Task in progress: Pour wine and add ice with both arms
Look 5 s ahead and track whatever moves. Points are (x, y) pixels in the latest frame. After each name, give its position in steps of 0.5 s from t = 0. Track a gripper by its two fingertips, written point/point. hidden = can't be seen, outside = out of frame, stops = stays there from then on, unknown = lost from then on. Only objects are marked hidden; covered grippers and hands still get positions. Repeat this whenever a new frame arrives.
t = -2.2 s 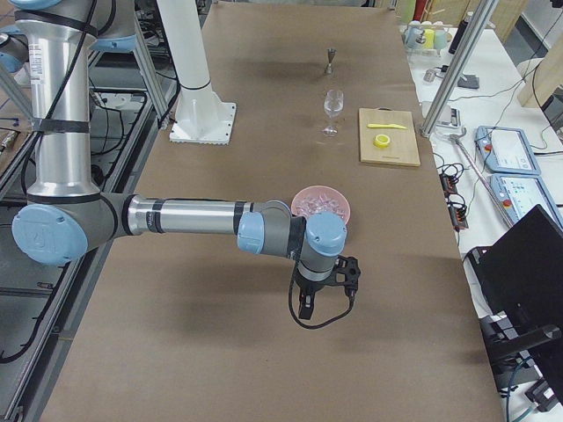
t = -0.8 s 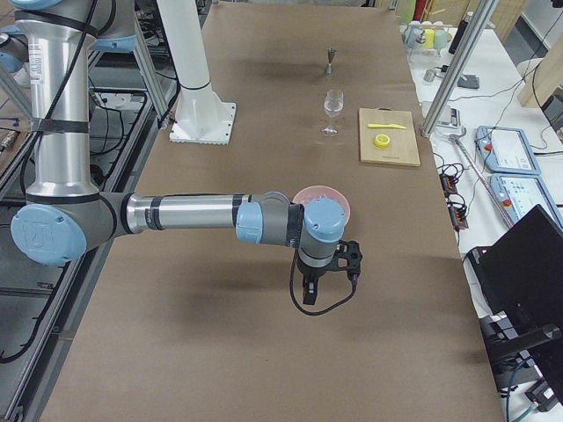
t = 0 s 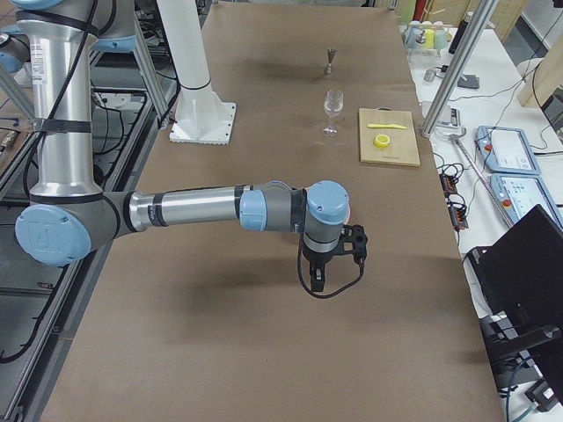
robot's left gripper: outside outside outside outside/(324, 2) (315, 22)/(321, 29) (312, 48)/(319, 56) (316, 55)/(323, 65) (320, 53)/(327, 64) (324, 60)/(332, 70) stops
robot's right gripper: (314, 255)/(315, 286) (311, 250)/(312, 280) (312, 244)/(311, 274) stops

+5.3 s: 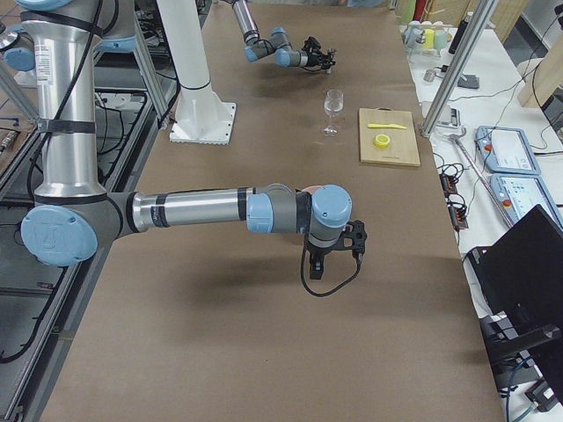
steel jigger: (330, 61) (334, 53) (336, 49) (335, 52) (334, 55) (327, 62) (320, 68) (315, 72) stops
robot's left gripper: (328, 60)/(333, 65) (332, 59)/(334, 61) (337, 49)/(339, 51) (343, 42)/(344, 45) (339, 57)/(339, 60) (330, 68)/(328, 71) (323, 75)/(321, 78) (317, 80)/(314, 83) (314, 81)/(311, 84) (319, 80)/(316, 84) (323, 82)/(320, 85)
robot's right gripper: (315, 242)/(314, 272) (314, 241)/(313, 271) (314, 239)/(312, 270) (315, 240)/(314, 270) (322, 233)/(322, 264) stops

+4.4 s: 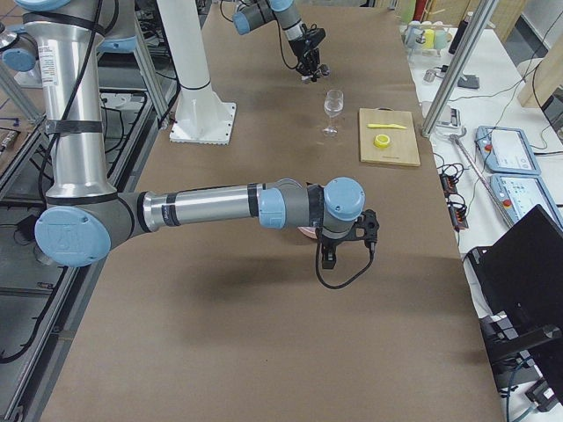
steel jigger: (315, 74) (316, 72) (318, 71) (319, 69) (322, 68) (325, 68) (328, 66) (329, 62) (333, 55) (342, 45) (352, 35)
robot's left gripper: (317, 80)/(314, 83) (323, 82)/(320, 85) (321, 81)/(318, 84) (320, 74)/(317, 78) (324, 72)/(321, 76) (327, 68)/(324, 72) (329, 66)/(325, 69) (330, 64)/(326, 68) (334, 48)/(331, 52) (350, 34)/(348, 38) (354, 41)/(353, 45)
robot's right gripper: (325, 231)/(326, 261) (325, 231)/(326, 261) (325, 232)/(325, 262) (325, 232)/(325, 262) (325, 232)/(325, 262) (325, 232)/(325, 262) (326, 231)/(326, 262) (326, 231)/(325, 261) (326, 228)/(326, 259) (329, 225)/(329, 255) (331, 220)/(331, 251)

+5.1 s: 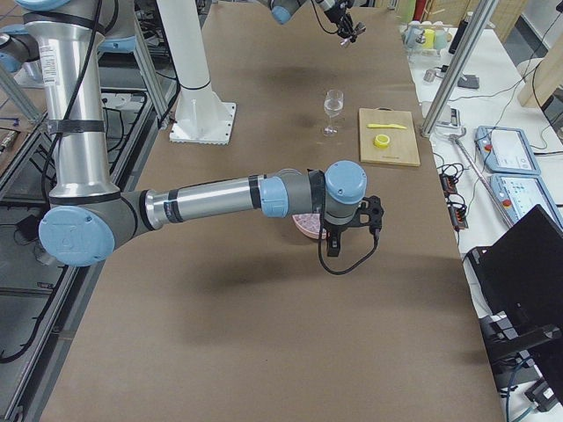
steel jigger: (353, 34) (345, 33) (338, 32) (329, 42) (321, 51) (320, 55) (320, 59) stops
robot's left gripper: (354, 41)/(353, 44) (347, 33)/(347, 35) (335, 42)/(336, 44) (324, 52)/(325, 54) (323, 58)/(323, 60) (323, 62)/(323, 64) (322, 60)/(323, 66) (320, 57)/(321, 67) (311, 55)/(311, 65) (300, 56)/(298, 65) (294, 52)/(291, 59)

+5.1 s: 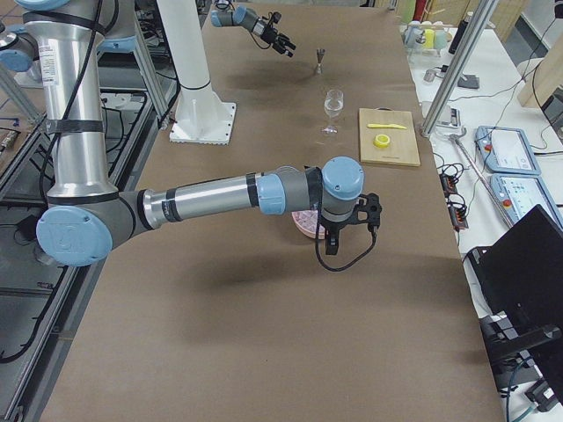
clear ice cube: hidden hidden (329, 209) (329, 209) (329, 209) (329, 209) (329, 209) (329, 209) (329, 209) (338, 174) (350, 131)
robot's left gripper: (294, 51)/(291, 58) (294, 45)/(291, 48) (311, 42)/(309, 46) (333, 31)/(334, 40) (344, 17)/(344, 28) (350, 11)/(349, 22) (351, 8)/(351, 19) (352, 8)/(352, 18) (352, 7)/(352, 18) (354, 4)/(354, 14) outside/(351, 3)
robot's right gripper: (330, 218)/(330, 248) (332, 211)/(334, 241) (342, 183)/(345, 207) (336, 173)/(341, 195) (330, 185)/(336, 204) (327, 196)/(334, 214) (321, 201)/(327, 218) (319, 206)/(323, 217) (323, 206)/(325, 211) (337, 168)/(339, 173) (346, 125)/(348, 130)

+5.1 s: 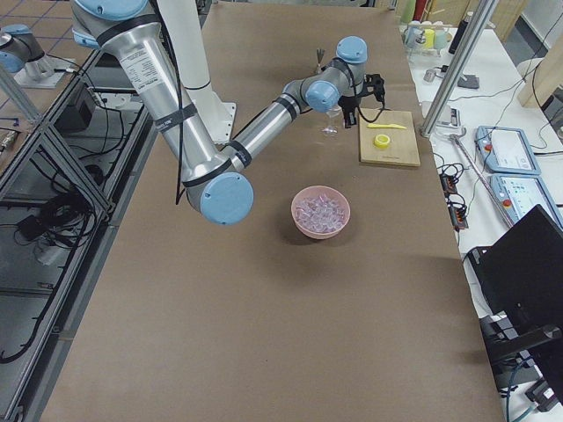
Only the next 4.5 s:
clear ice cube: (351, 127) (345, 107) (338, 89) (336, 89) (337, 90) (336, 96) hidden hidden hidden (333, 108)
robot's left gripper: outside/(350, 3) outside outside outside/(332, 0) outside/(332, 0) outside/(332, 0) outside outside stops
robot's right gripper: (346, 122)/(348, 127) (344, 100)/(344, 105) (342, 83)/(342, 88) (339, 81)/(339, 86) (340, 85)/(340, 90) (341, 84)/(341, 92) (340, 77)/(340, 97) (344, 97)/(346, 117) (354, 156)/(359, 177) (350, 218)/(357, 243)

